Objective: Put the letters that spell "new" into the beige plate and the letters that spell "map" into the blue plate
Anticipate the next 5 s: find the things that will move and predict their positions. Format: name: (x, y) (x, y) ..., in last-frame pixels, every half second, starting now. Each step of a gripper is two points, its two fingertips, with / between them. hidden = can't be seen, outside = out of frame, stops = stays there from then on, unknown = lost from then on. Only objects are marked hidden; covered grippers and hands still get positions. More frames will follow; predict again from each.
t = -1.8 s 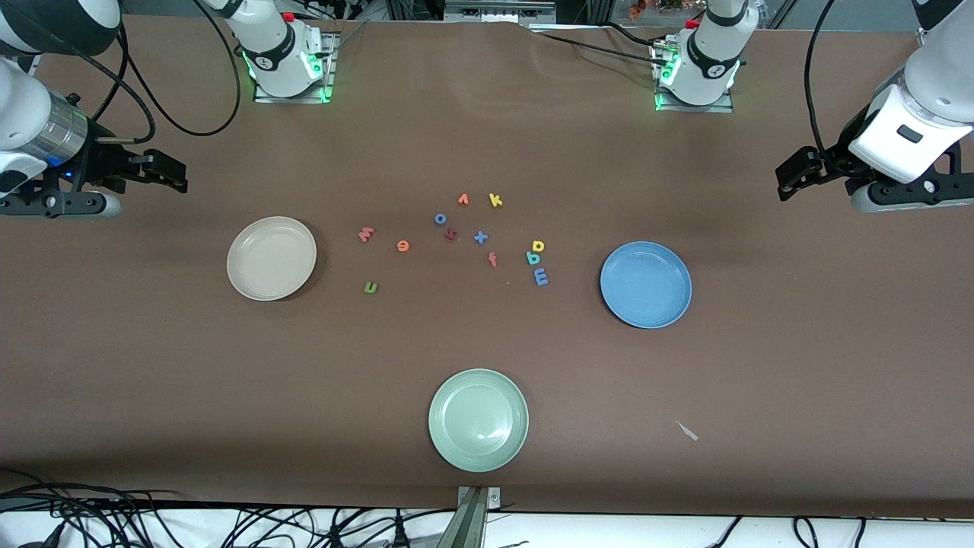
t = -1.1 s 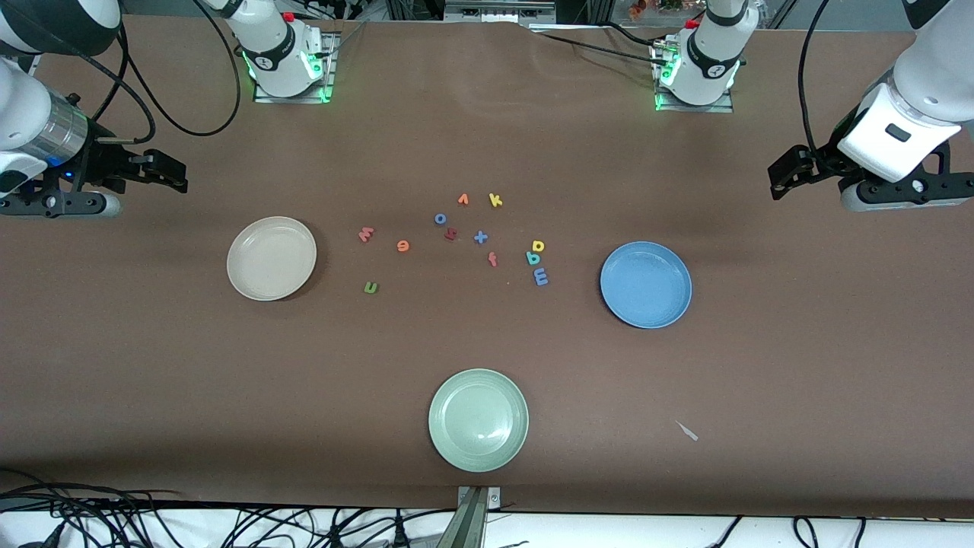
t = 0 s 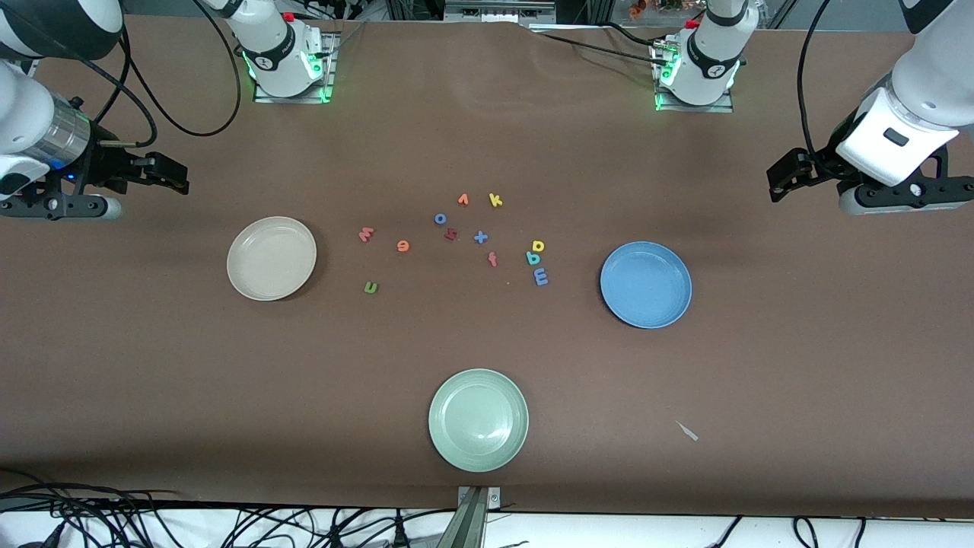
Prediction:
robot's left gripper: (774, 195)/(836, 191) (774, 195)/(836, 191) (774, 195)/(836, 191) (775, 195)/(837, 191) (775, 196)/(837, 191) (775, 196)/(837, 191) (776, 196)/(838, 192) (743, 202)/(802, 201) (643, 224)/(694, 227) (571, 264)/(616, 257) (532, 267)/(570, 263)
robot's right gripper: (128, 189)/(184, 189) (147, 202)/(201, 203) (210, 207)/(257, 219) (284, 207)/(324, 223) (325, 204)/(358, 224) (344, 218)/(373, 239) (352, 221)/(379, 241) (358, 226)/(378, 241) (365, 234)/(373, 240) (324, 233)/(334, 239) (280, 240)/(291, 244)

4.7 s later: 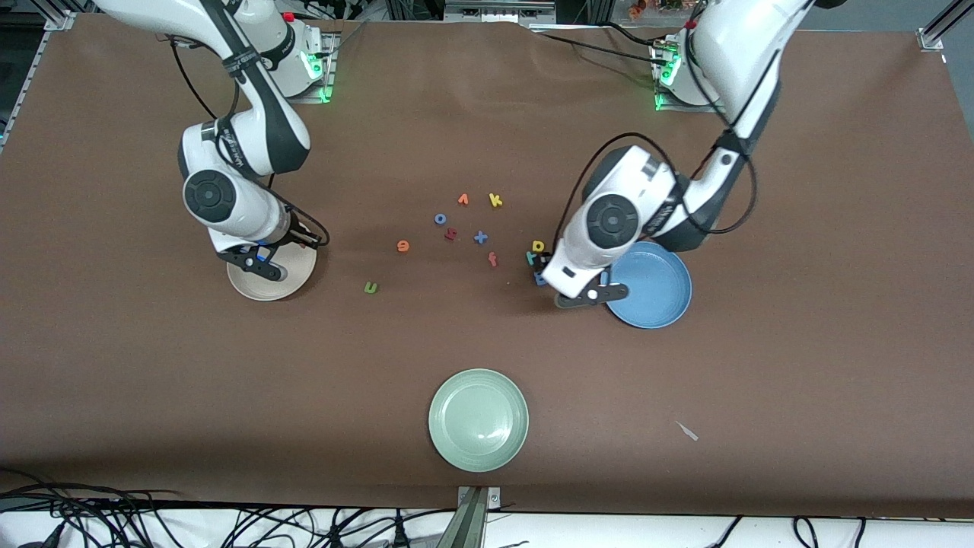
green letter n: (371, 288) (371, 288) (371, 288) (371, 288) hidden hidden hidden hidden hidden (289, 265) hidden
blue letter m: (540, 277) hidden hidden hidden hidden hidden hidden (635, 289) stops
robot's left gripper: (547, 266)/(589, 260) (533, 270)/(565, 267) (524, 279)/(553, 276) (534, 279)/(545, 278) (555, 286)/(567, 285) (625, 292)/(637, 292) (628, 287)/(650, 289) (574, 273)/(616, 273) (508, 251)/(547, 247) (515, 257)/(550, 254) (522, 257)/(546, 255)
robot's right gripper: (298, 235)/(308, 240) (274, 245)/(289, 250) (268, 253)/(309, 262) (325, 272)/(365, 278) (345, 280)/(383, 288) (354, 280)/(388, 288) (364, 284)/(382, 289) (366, 287)/(376, 290) (313, 269)/(324, 270) (281, 260)/(293, 260) (281, 256)/(318, 255)

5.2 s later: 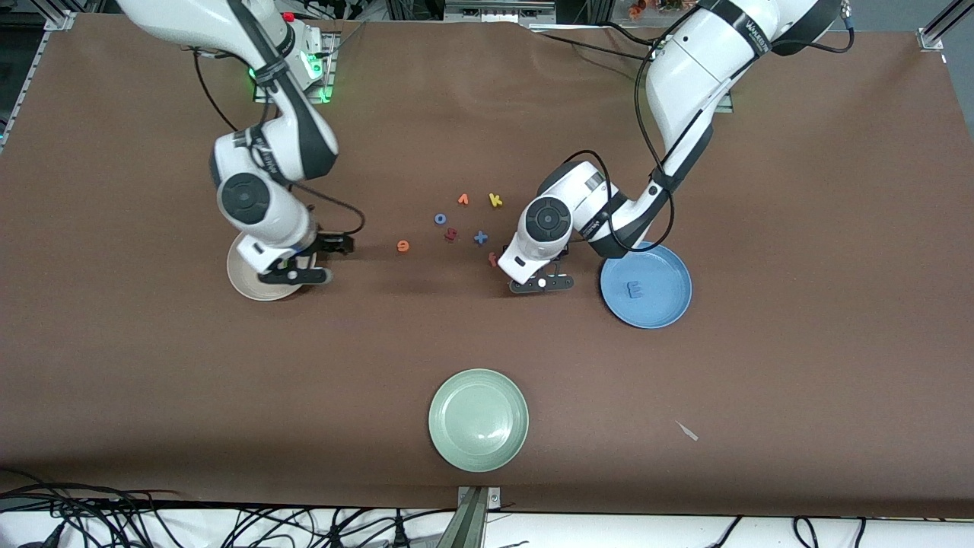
orange letter e: (403, 245) (403, 245) (403, 246) (403, 247) (403, 248) hidden hidden hidden hidden (288, 256) (288, 256)
robot's left gripper: (525, 257)/(540, 256) (531, 259)/(542, 258) (598, 272)/(611, 272) (646, 282)/(659, 284) (622, 275)/(651, 278) (546, 241)/(588, 240) (526, 242)/(557, 242) (527, 242)/(554, 242) (530, 243)/(544, 243) (554, 249)/(566, 249) (626, 269)/(638, 271)
robot's right gripper: (305, 250)/(346, 250) (360, 245)/(399, 245) (376, 244)/(414, 243) (385, 246)/(418, 245) (393, 247)/(413, 246) (392, 250)/(404, 250) (310, 256)/(323, 255) (274, 254)/(291, 254) (248, 254)/(293, 255) (217, 236)/(268, 236) (178, 208)/(233, 206)

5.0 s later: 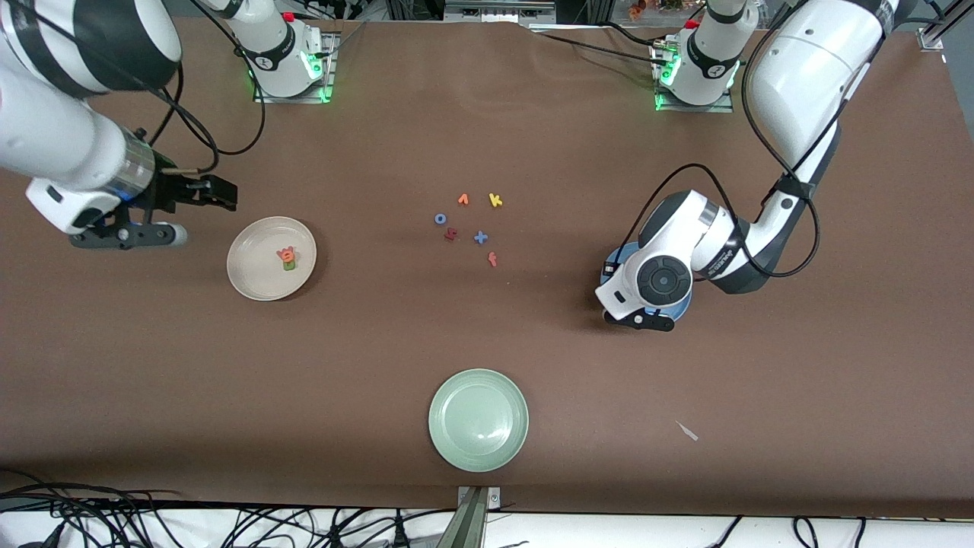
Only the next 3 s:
robot's left gripper: (627, 269)/(639, 271) (621, 268)/(646, 272) (645, 282)/(696, 285) (732, 256)/(792, 249) (743, 216)/(802, 212) (757, 200)/(815, 194) (755, 199)/(813, 194)
robot's right gripper: (176, 207)/(231, 205) (131, 174)/(189, 175) (107, 172)/(165, 176) (102, 178)/(161, 182) stops

